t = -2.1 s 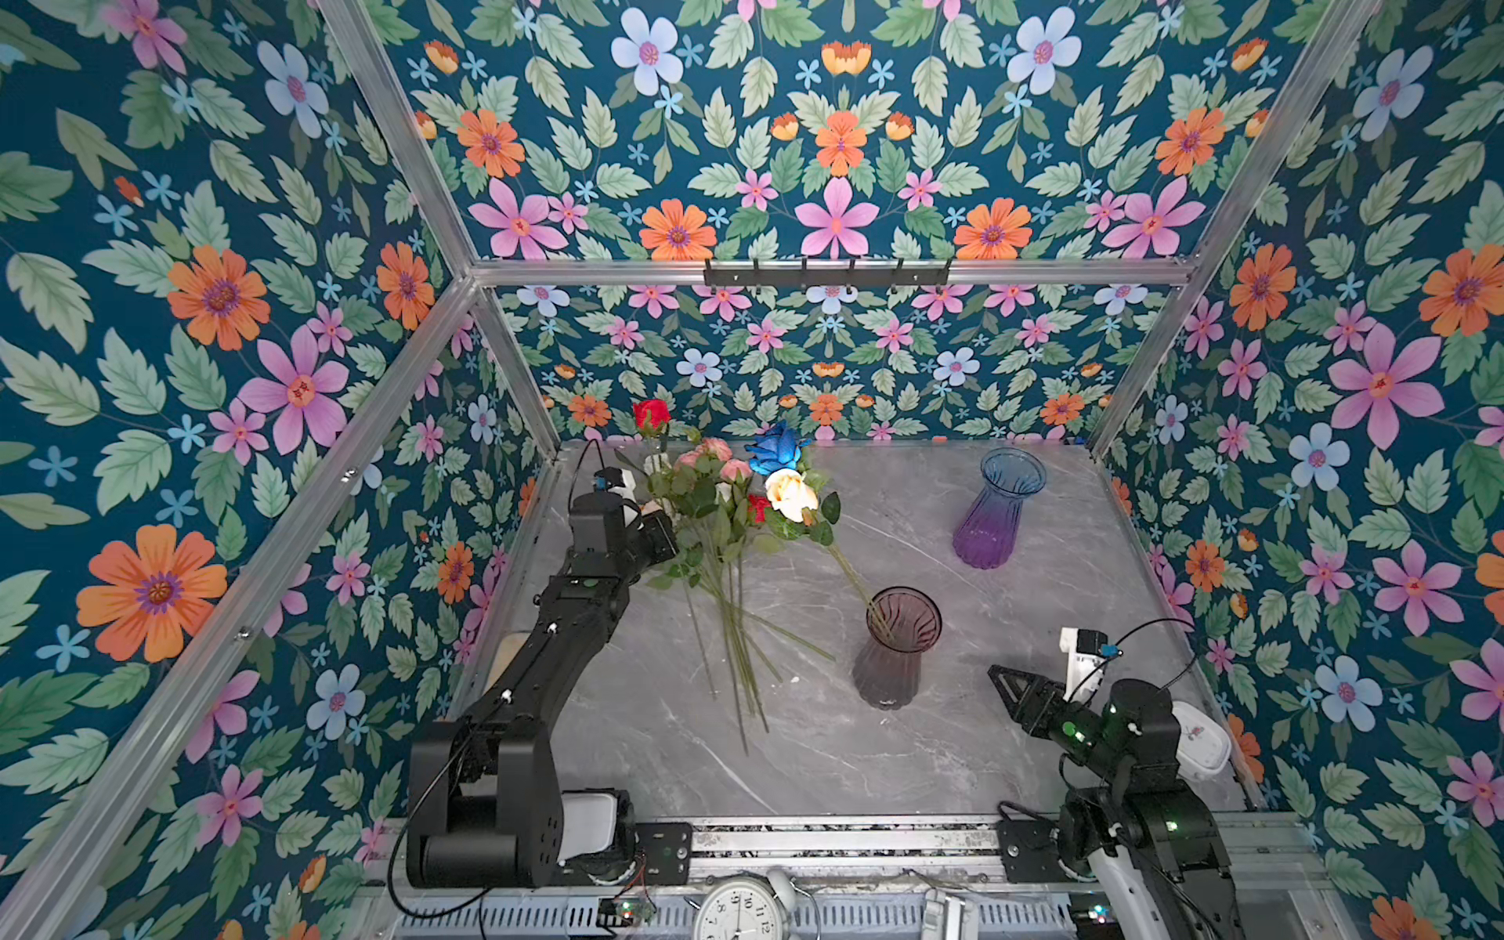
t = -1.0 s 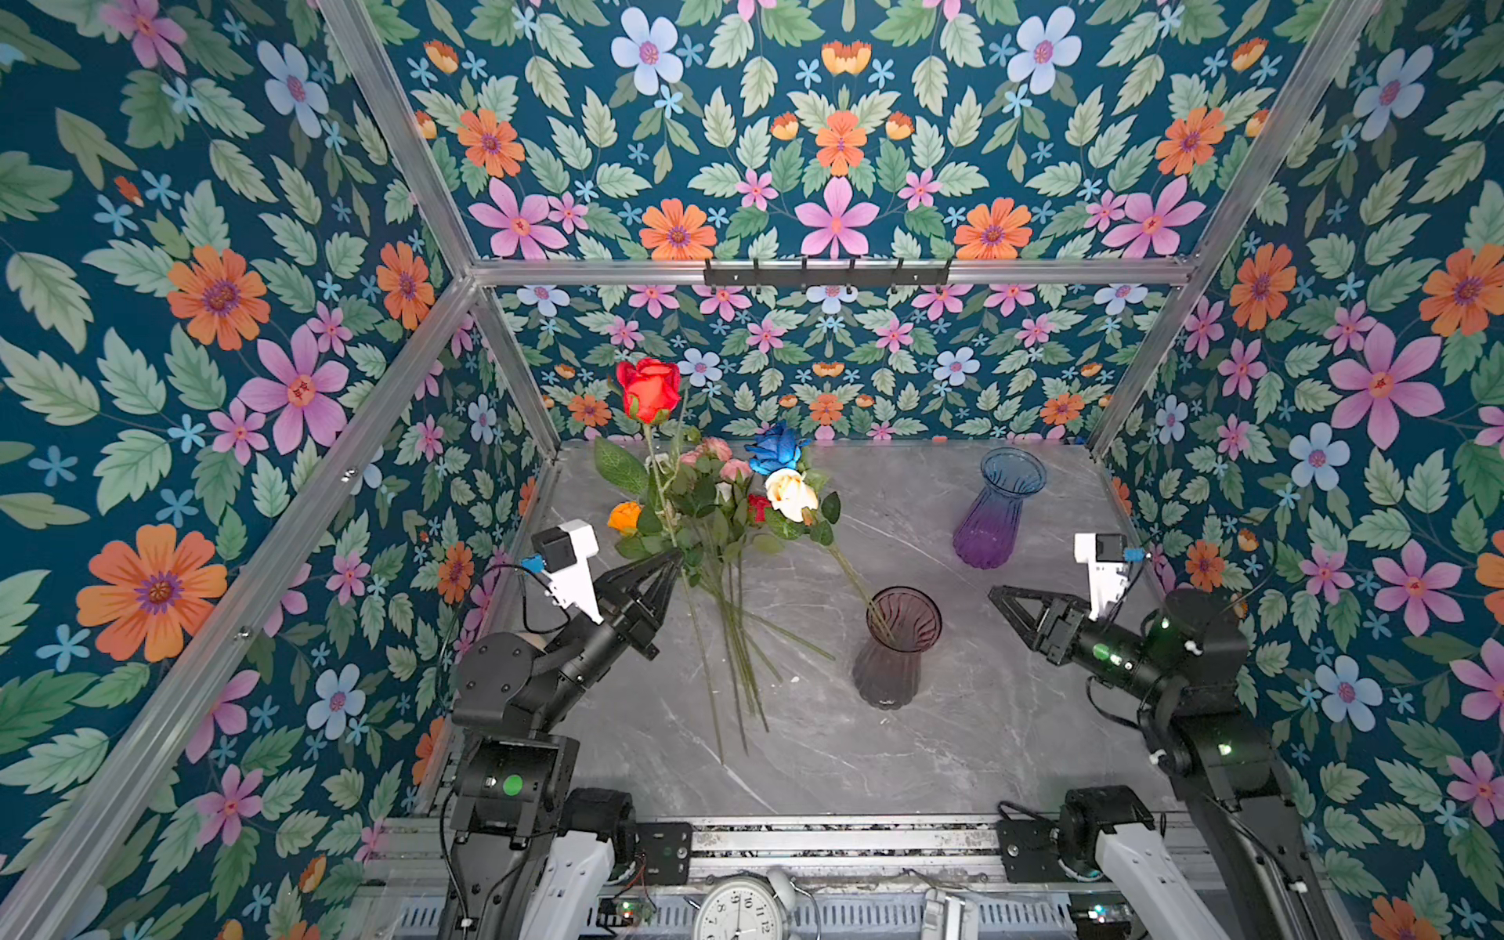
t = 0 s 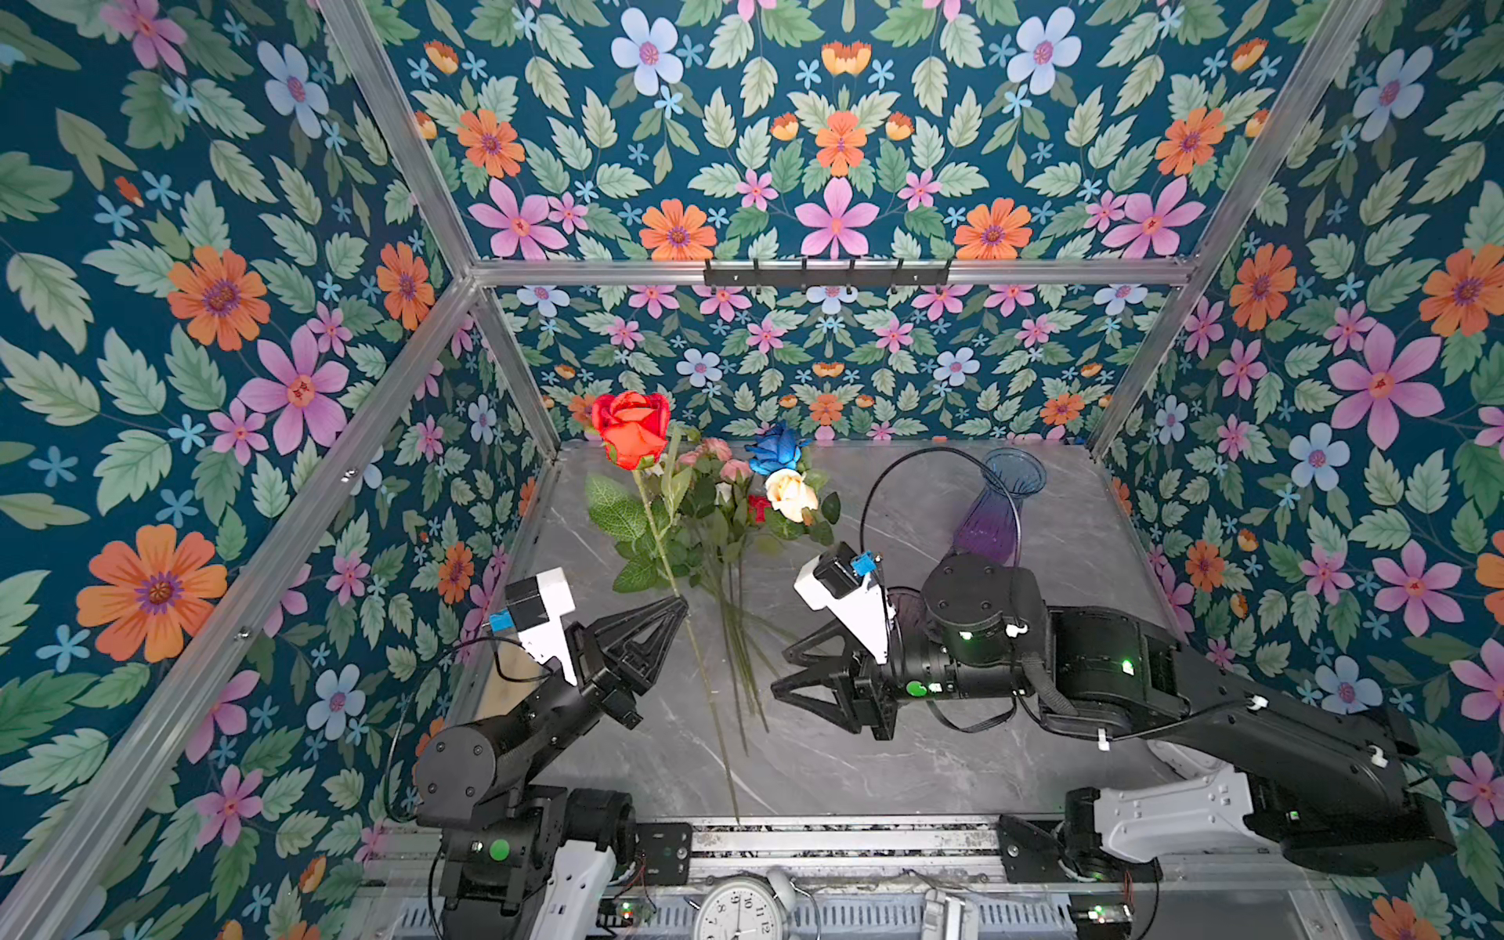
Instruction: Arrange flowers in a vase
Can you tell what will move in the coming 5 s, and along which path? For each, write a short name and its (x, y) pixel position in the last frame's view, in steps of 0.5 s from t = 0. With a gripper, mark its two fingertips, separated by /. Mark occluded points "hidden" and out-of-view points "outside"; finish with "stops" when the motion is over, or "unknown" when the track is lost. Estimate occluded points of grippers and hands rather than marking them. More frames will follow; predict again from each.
red rose: (665, 564) (667, 560) (668, 556) (670, 552) (671, 555) (827, 503) (1027, 423) (985, 405) (924, 455) (900, 500) (901, 525)
robot's left gripper: (685, 598)/(685, 599) (696, 586)/(696, 587) (700, 577)/(700, 578) (693, 590)/(693, 592) (692, 592)/(692, 594) (690, 555)/(703, 605) (668, 599)/(711, 620) (673, 603)/(715, 626) stops
robot's right gripper: (776, 684)/(789, 653) (764, 666)/(780, 637) (750, 670)/(759, 648) (731, 621)/(742, 602) (685, 632)/(689, 624) (744, 614)/(745, 612) (963, 502)/(965, 501) (963, 457)/(965, 457) (917, 506)/(918, 506) (898, 542)/(900, 542) (890, 571)/(934, 558)

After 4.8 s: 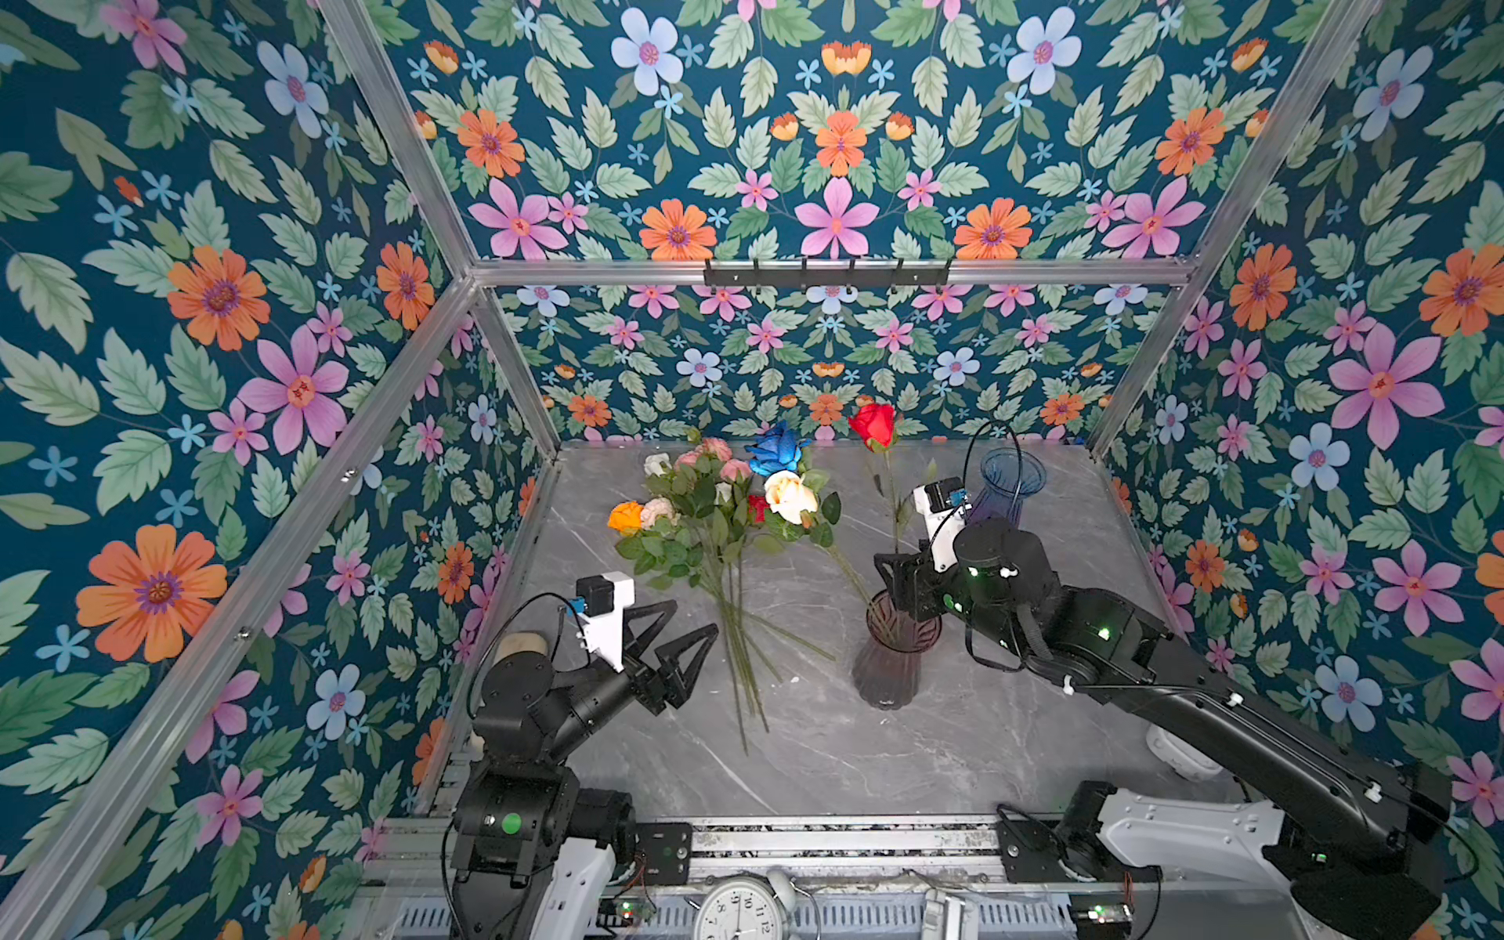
white rose: (700, 592) (700, 592) (700, 592) (700, 592) (700, 592) (701, 577) (711, 524) (733, 448) (793, 405) (914, 463) (961, 478)
robot's left gripper: (680, 604)/(719, 628) (686, 596)/(718, 602) (704, 619)/(723, 610) (706, 574)/(715, 570) (714, 572)/(722, 569) (714, 575)/(720, 572) (709, 536)/(710, 535) (700, 504)/(702, 503) (809, 540)/(810, 542) (897, 608)/(898, 611) (922, 623)/(922, 626)
robot's right gripper: (880, 558)/(922, 545) (932, 606)/(969, 595) (967, 664)/(1002, 661) (964, 695)/(996, 690) (959, 702)/(989, 694) (958, 703)/(988, 695) (958, 703)/(988, 695) (968, 686)/(993, 676) (911, 663)/(919, 630) (918, 606)/(925, 584) (917, 587)/(918, 586)

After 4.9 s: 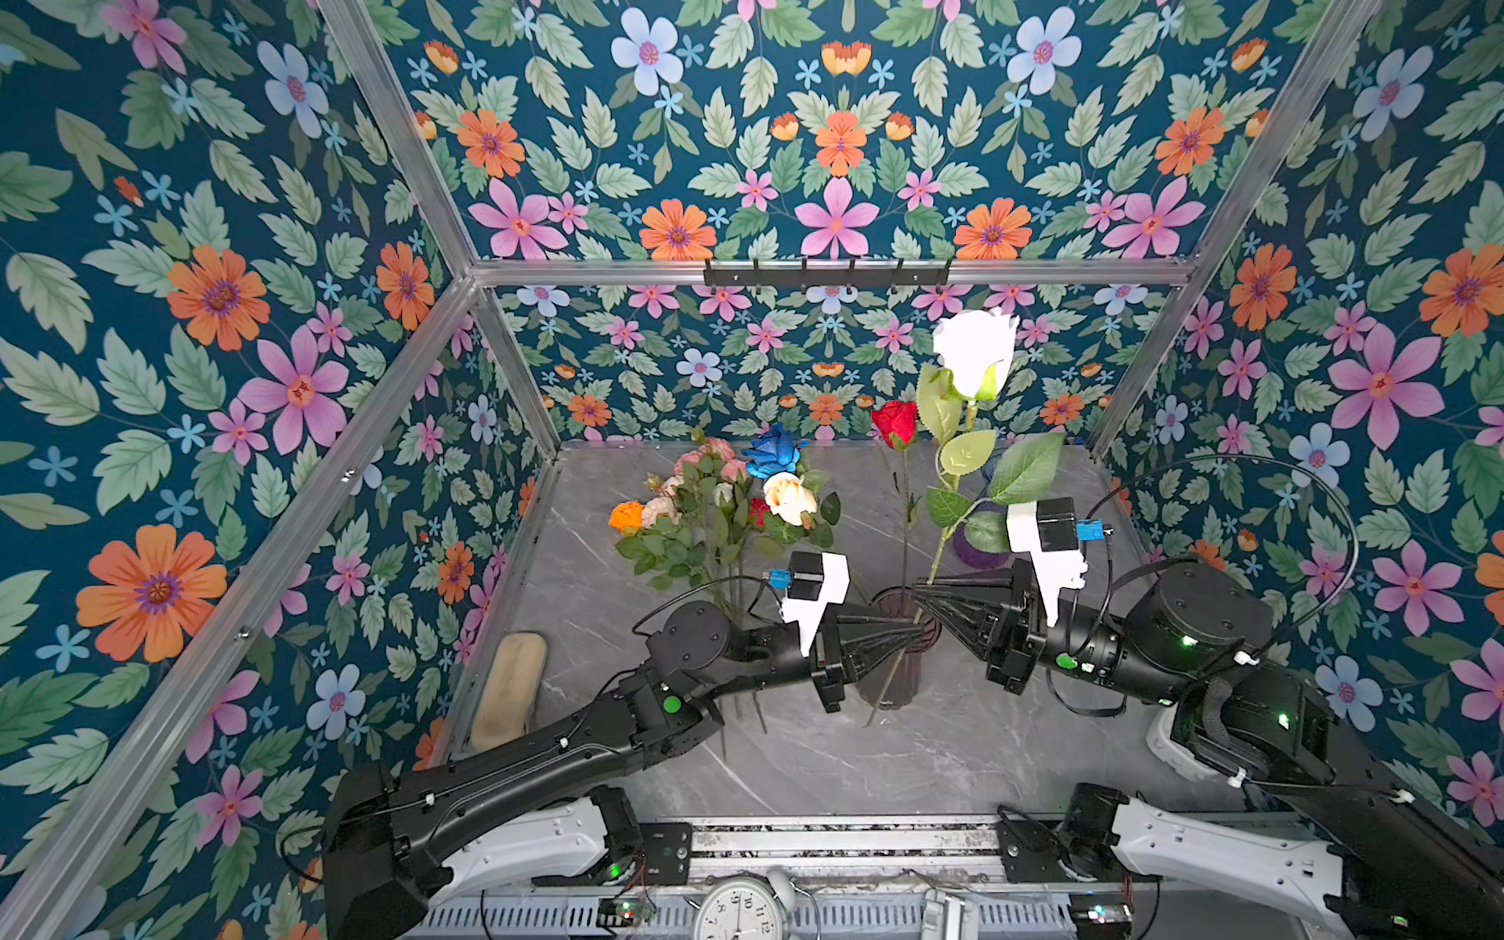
white rose: (952, 484) (1000, 455) (995, 431) (937, 445) (937, 500) (945, 525) stops
robot's left gripper: (921, 622)/(922, 625) (844, 553)/(893, 608) (709, 572)/(777, 584) (696, 578)/(763, 584) (700, 581)/(762, 584) (698, 593)/(749, 586) (700, 599)/(737, 588) (722, 572)/(735, 569) (713, 578)/(724, 576) (717, 585)/(719, 585) (714, 567)/(716, 567)
robot's right gripper: (916, 589)/(917, 585) (962, 565)/(962, 564) (954, 490)/(956, 489) (920, 511)/(921, 510) (910, 556)/(934, 544) (937, 610)/(977, 588) (961, 675)/(995, 662) (943, 706)/(975, 699) stops

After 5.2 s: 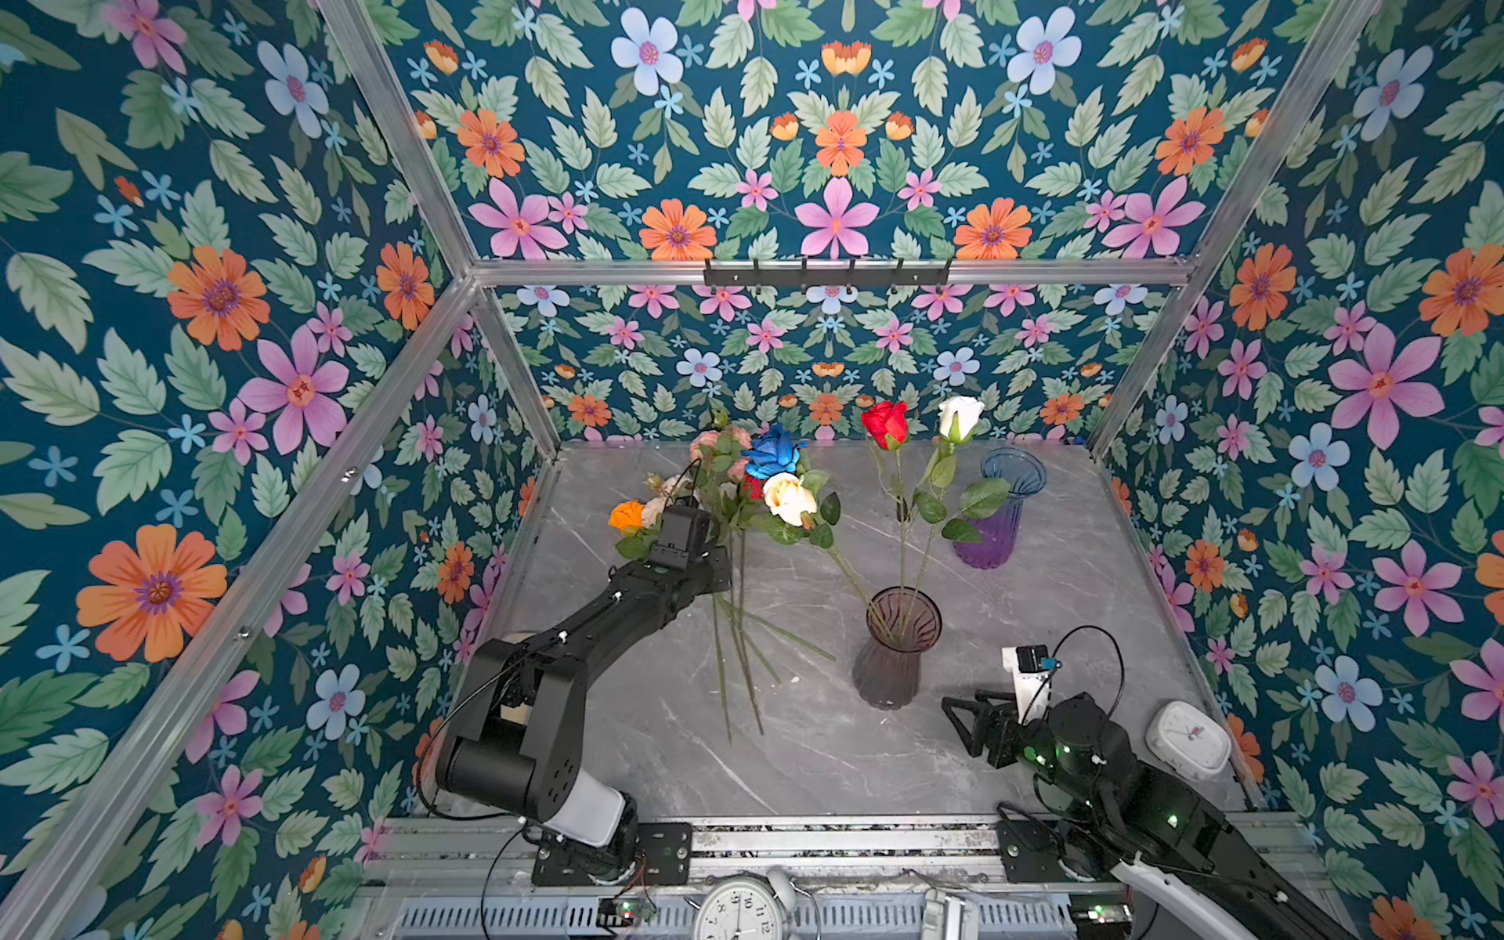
orange-red rose: (736, 580) (737, 587) (739, 594) (735, 587) (707, 527) (679, 466) (753, 470) (874, 546) (893, 547) (912, 531) (959, 508)
robot's left gripper: (713, 566)/(715, 566) (715, 575)/(716, 575) (725, 591)/(736, 589) (730, 592)/(732, 591) (730, 565)/(731, 564) (686, 475)/(688, 475) (735, 492)/(735, 493) (852, 575)/(852, 577) (857, 575)/(858, 578) (843, 568)/(857, 620) (788, 556)/(820, 587)
robot's right gripper: (943, 704)/(975, 697) (944, 703)/(975, 696) (944, 703)/(975, 696) (944, 703)/(975, 696) (944, 703)/(975, 696) (949, 673)/(983, 662) (890, 599)/(902, 568) (825, 570)/(833, 538) (852, 561)/(853, 555) (905, 539)/(905, 538) (1013, 483)/(1014, 482)

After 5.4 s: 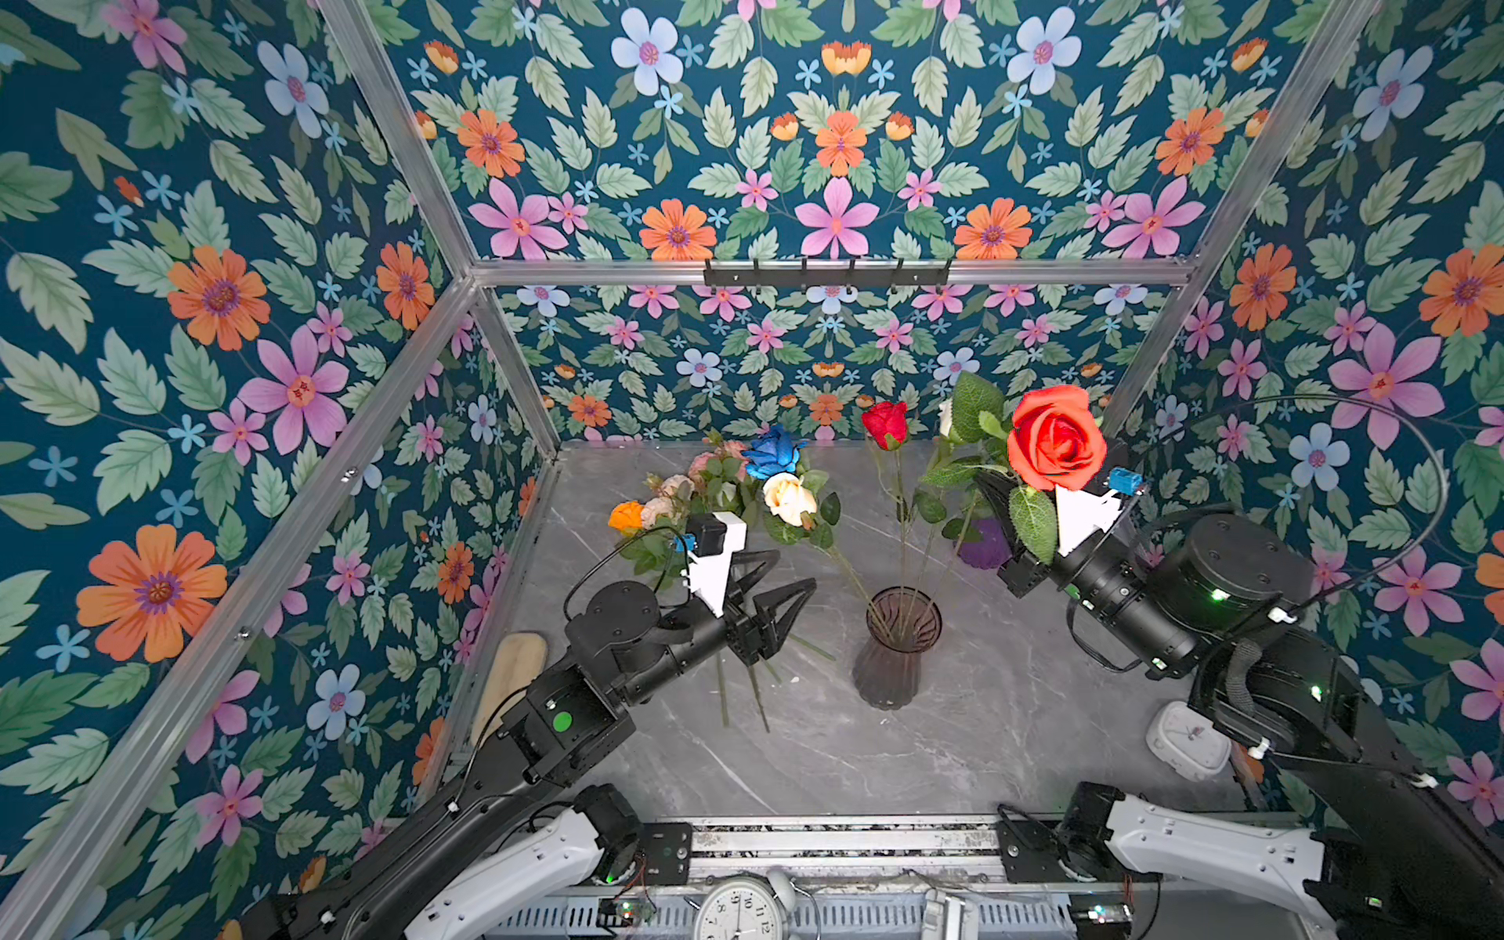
red rose: (900, 522) (900, 522) (900, 522) (912, 525) (926, 528) (931, 513) (898, 420) (865, 372) (852, 382) stops
white rose: (940, 517) (940, 517) (940, 517) (944, 521) (948, 527) (947, 514) (922, 428) (897, 378) stops
orange-red rose: (996, 489) (923, 529) (849, 570) (844, 570) (857, 560) (857, 541) (808, 486) (799, 462) (812, 470) (813, 473) (792, 463)
dark smoky glass vase: (895, 649) (895, 649) (895, 649) (892, 648) (887, 647) (880, 628) (860, 535) (844, 483) stops
blue rose: (820, 538) (820, 538) (820, 538) (850, 533) (887, 527) (914, 504) (902, 414) (884, 363) (875, 368) stops
cream rose: (834, 559) (834, 559) (834, 559) (869, 555) (912, 550) (943, 527) (922, 437) (899, 387) stops
robot's left gripper: (782, 556)/(817, 584) (784, 561)/(818, 588) (788, 567)/(817, 591) (796, 570)/(825, 594) (777, 570)/(807, 595) (754, 565)/(786, 591) (725, 549)/(763, 571) (715, 542)/(755, 563) stops
robot's right gripper: (981, 471)/(983, 471) (931, 522)/(932, 521) (942, 602)/(982, 578) (954, 616)/(970, 621) (924, 616)/(932, 620) (930, 612)/(932, 613) (919, 503)/(921, 504) (871, 437)/(873, 438) (873, 453)/(876, 454) stops

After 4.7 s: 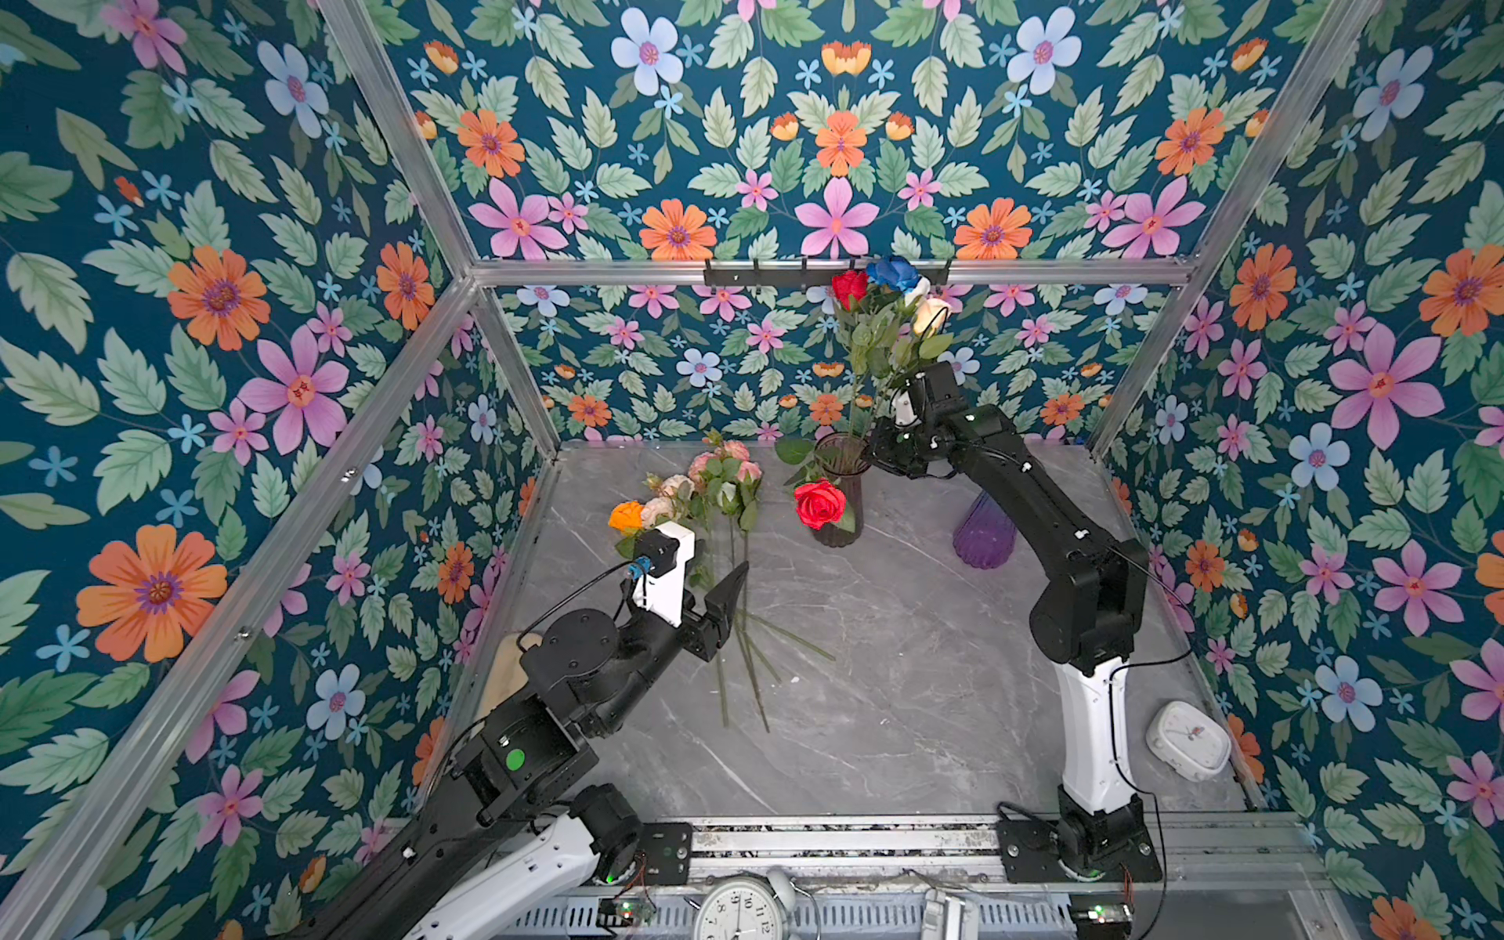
orange-red rose: (818, 475) (775, 456) (797, 468) stops
blue-purple glass vase: (996, 510) (996, 510) (996, 510) (996, 510) (996, 510) (994, 511) (976, 529) (952, 588) (936, 660) (933, 674) (933, 674)
robot's left gripper: (711, 544)/(752, 566) (708, 543)/(749, 565) (708, 542)/(749, 564) (709, 543)/(750, 565) (722, 541)/(763, 564) (727, 541)/(767, 563) (740, 542)/(779, 563) (772, 570)/(808, 584) (749, 594)/(788, 599) (740, 597)/(779, 600) (687, 599)/(722, 588)
robot's right gripper: (868, 452)/(873, 455) (864, 449)/(876, 455) (864, 443)/(889, 455) (1017, 475)/(1034, 488) (1045, 485)/(1063, 501) (1030, 482)/(1043, 495) (1037, 501)/(1040, 503) (959, 614)/(963, 615) (966, 650)/(970, 651) (952, 637)/(980, 644) (1042, 608)/(1082, 615)

